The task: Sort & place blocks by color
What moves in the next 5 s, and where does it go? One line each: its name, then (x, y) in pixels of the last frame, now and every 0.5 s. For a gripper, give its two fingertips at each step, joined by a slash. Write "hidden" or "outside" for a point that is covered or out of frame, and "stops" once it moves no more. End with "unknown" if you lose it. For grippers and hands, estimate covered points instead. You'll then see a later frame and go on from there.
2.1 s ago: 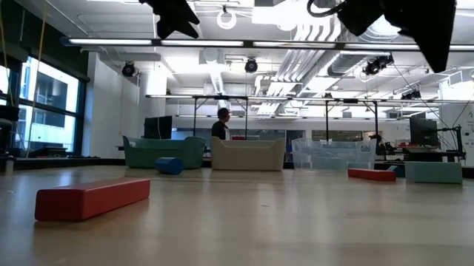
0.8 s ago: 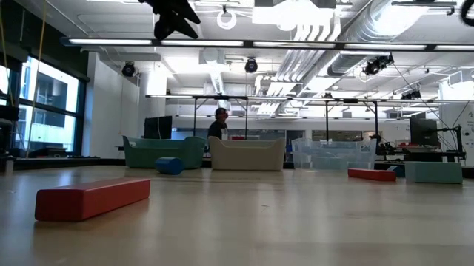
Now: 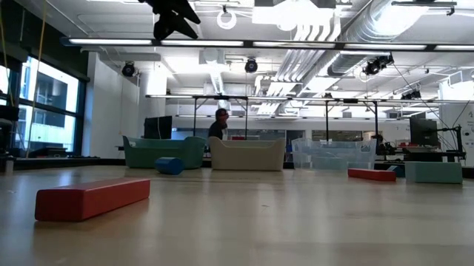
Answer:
blue block: hidden hidden hidden hidden hidden (421, 93) (315, 76) (271, 49) (266, 39) (261, 66) (253, 108)
robot's left gripper: (197, 32)/(199, 25) (197, 32)/(199, 25) (197, 33)/(199, 26) (197, 33)/(199, 26) (197, 33)/(199, 26) (195, 43)/(198, 38) stops
robot's right gripper: outside outside outside outside outside outside/(465, 127) (307, 74)/(309, 81) (263, 52)/(267, 57) (264, 39)/(268, 42) (255, 69)/(259, 71) (253, 111)/(257, 113)

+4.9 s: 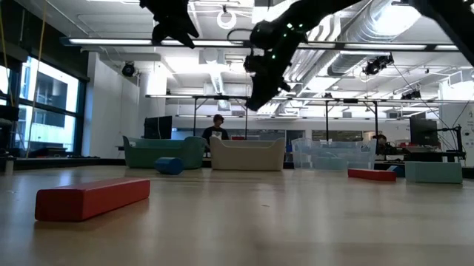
blue block: (253, 104) (255, 123) (257, 142) hidden hidden hidden hidden hidden hidden hidden hidden
robot's right gripper: (252, 105)/(256, 107) (254, 134)/(258, 136) (255, 151)/(260, 152) (255, 151)/(261, 152) (255, 150)/(261, 152) (251, 144)/(260, 147) (263, 114)/(272, 119) (272, 106)/(279, 107) (315, 94)/(324, 94) (350, 100)/(367, 102) (359, 133)/(381, 136)

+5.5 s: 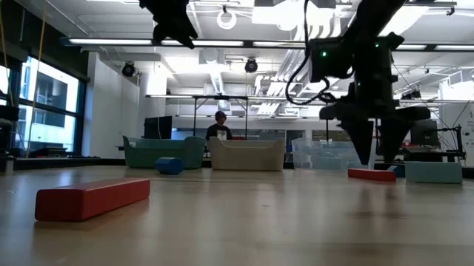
red rectangular block: (372, 174) (371, 174) (369, 174) (303, 129) (262, 81) (247, 63) stops
robot's left gripper: (194, 44)/(197, 39) (194, 44)/(197, 39) (194, 44)/(197, 39) (194, 44)/(197, 39) (194, 44)/(199, 38) (201, 40)/(207, 33) (229, 56)/(235, 49) (240, 65)/(246, 58) (247, 59)/(247, 58) stops
robot's right gripper: (365, 164)/(387, 164) (369, 183)/(390, 181) (374, 182)/(383, 181) (305, 135)/(312, 137) (263, 83)/(267, 86) (252, 70)/(255, 71) stops

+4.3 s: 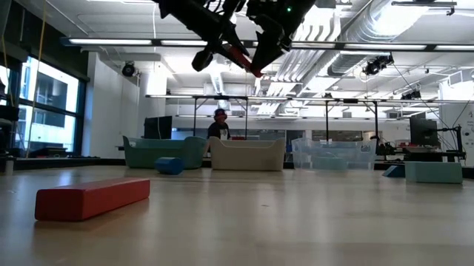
red rectangular block: (245, 62) (244, 61) (243, 63) (241, 65) (234, 72) (209, 94) (192, 116) (181, 132) (180, 135) (179, 135) hidden
robot's left gripper: (249, 56)/(249, 56) (249, 56)/(249, 56) (249, 57)/(249, 57) (246, 60)/(246, 60) (241, 65)/(241, 65) (210, 90)/(210, 90) (188, 115)/(188, 115) (186, 130)/(186, 130) (185, 132)/(186, 132) (183, 130)/(187, 130) (181, 115)/(184, 115)
robot's right gripper: (252, 70)/(255, 71) (252, 70)/(256, 71) (251, 70)/(255, 72) (252, 70)/(257, 73) (253, 71)/(258, 74) (253, 71)/(259, 74) (247, 67)/(254, 69) (248, 67)/(254, 70) (275, 84)/(282, 86) (310, 91)/(317, 91) (337, 84)/(342, 84)

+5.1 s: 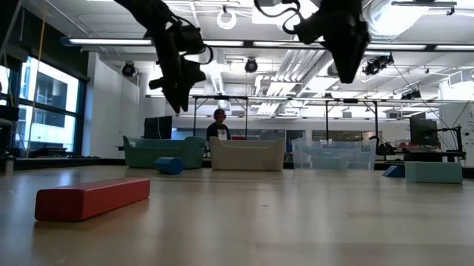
light green rectangular block: (433, 172) (433, 172) (433, 172) (433, 172) (433, 172) (433, 172) (433, 172) (417, 163) (375, 139) (334, 115) (311, 104)
robot's left gripper: (181, 111)/(185, 111) (185, 100)/(188, 100) (186, 100)/(190, 99) (191, 99)/(195, 98) (194, 98)/(198, 96) stops
robot's right gripper: (344, 83)/(349, 83) (414, 100)/(414, 99) (435, 93)/(435, 98) (455, 122)/(450, 128) (438, 126)/(427, 129) (443, 144)/(431, 149) (441, 166)/(425, 165) (448, 179)/(433, 177) (423, 170)/(419, 170) (319, 113)/(321, 115) (310, 110)/(314, 110)

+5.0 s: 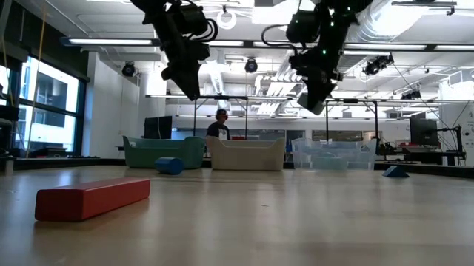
light green rectangular block: (311, 104) (324, 123) (335, 147) (337, 151) (339, 154) stops
robot's left gripper: (195, 98)/(198, 97) (195, 98)/(198, 96) (194, 98)/(198, 96) (194, 98)/(198, 96) (193, 98)/(200, 96) (200, 96)/(203, 93) (193, 95)/(187, 93) (191, 104)/(181, 101) (170, 127)/(157, 124) (172, 143)/(158, 143) (173, 165)/(160, 166)
robot's right gripper: (310, 110)/(314, 110) (322, 128)/(326, 128) (337, 152)/(340, 152) (341, 157)/(345, 156) (339, 157)/(345, 155) (331, 139)/(338, 138) (305, 102)/(315, 105) (291, 88)/(300, 92) (287, 86)/(297, 90) (286, 85)/(296, 89) (283, 85)/(293, 89)

